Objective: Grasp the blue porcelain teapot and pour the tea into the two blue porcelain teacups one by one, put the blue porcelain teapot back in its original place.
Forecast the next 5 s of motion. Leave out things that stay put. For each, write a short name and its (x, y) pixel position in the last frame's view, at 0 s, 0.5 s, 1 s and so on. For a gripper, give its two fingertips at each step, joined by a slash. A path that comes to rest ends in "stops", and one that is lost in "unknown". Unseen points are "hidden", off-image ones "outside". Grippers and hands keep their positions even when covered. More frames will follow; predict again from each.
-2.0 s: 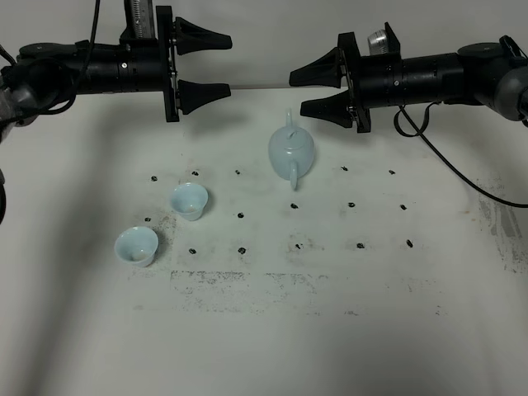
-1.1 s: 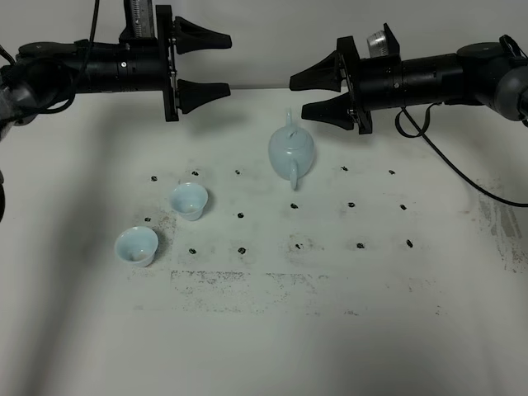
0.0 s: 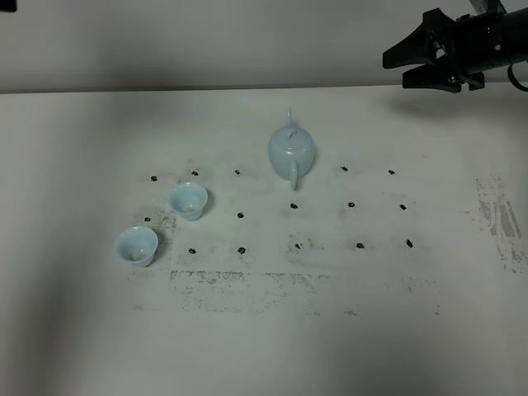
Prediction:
right gripper: (384, 60)/(403, 80) (385, 67)/(406, 85) (385, 67)/(406, 85) (385, 67)/(406, 85) (385, 68)/(406, 85) (385, 68)/(406, 85) (385, 68)/(406, 85) (386, 70)/(407, 86) (390, 74)/(412, 87) (394, 72)/(417, 84) (395, 70)/(418, 81)

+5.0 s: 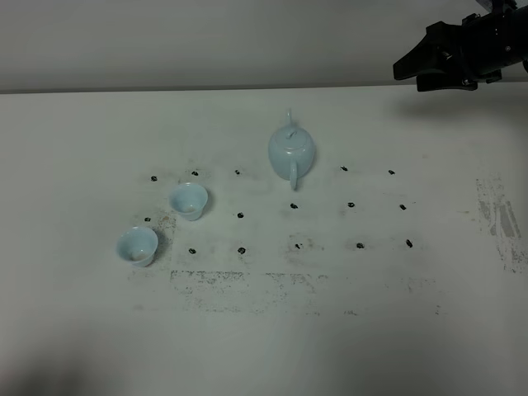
right gripper: (394, 72)/(417, 83) (397, 50)/(421, 60) (321, 10)/(332, 36) (274, 128)/(296, 125) (245, 197)/(268, 191) (252, 216)/(269, 200) (246, 195)/(266, 179) (245, 198)/(265, 182) (245, 200)/(265, 185) (255, 203)/(275, 188) (264, 206)/(285, 191)

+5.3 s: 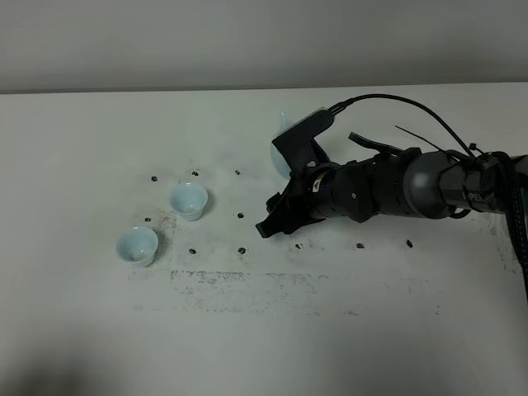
right gripper: (270, 208)/(290, 193) (272, 216)/(292, 203) (266, 214)/(287, 202) (261, 210)/(282, 197) (265, 203)/(286, 189) (270, 206)/(291, 191) (292, 224)/(313, 216) (322, 217)/(348, 205) (337, 195)/(368, 176) (308, 174)/(337, 157) (295, 177)/(323, 163)

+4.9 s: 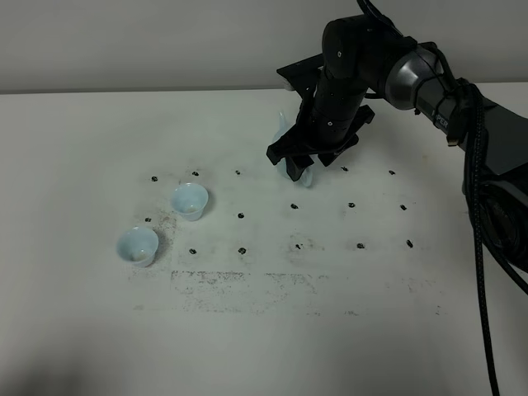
right gripper: (295, 177)/(323, 162) (298, 178)/(323, 166) (299, 182)/(323, 172) (298, 181)/(323, 172) (299, 181)/(324, 172) (299, 179)/(324, 171) (299, 179)/(325, 170) stops

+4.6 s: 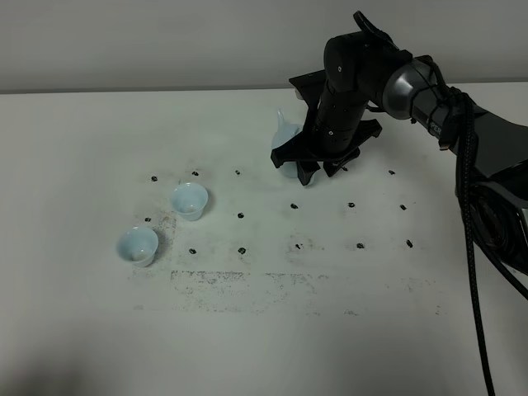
blue porcelain teapot: (295, 149) (295, 149) (295, 149) (295, 149) (295, 149) (295, 149) (295, 149) (296, 149) (298, 146) (292, 150) (278, 138)
right gripper: (303, 181)/(328, 172) (302, 176)/(328, 166) (302, 173)/(328, 164) (302, 174)/(327, 165) (301, 179)/(326, 170) (300, 177)/(325, 168) (301, 176)/(324, 169) (305, 174)/(317, 169) (308, 173)/(317, 168) (305, 174)/(313, 170) (299, 154)/(304, 149)

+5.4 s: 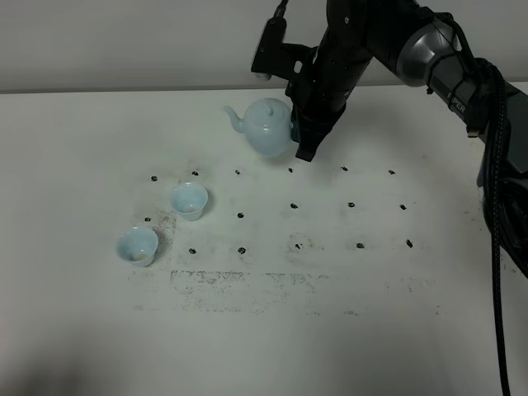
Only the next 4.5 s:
blue porcelain teapot: (267, 127) (235, 120) (211, 113) (185, 129) (157, 150) (153, 168) (149, 186) (151, 200) (174, 201) (198, 202)
right gripper: (295, 137)/(297, 131) (266, 129)/(268, 123) (242, 125)/(244, 118) (217, 138)/(219, 132) (191, 158)/(193, 151) (186, 177)/(188, 171) (180, 197)/(183, 190) (181, 212)/(184, 205) (205, 209)/(207, 203) (230, 207)/(231, 201)

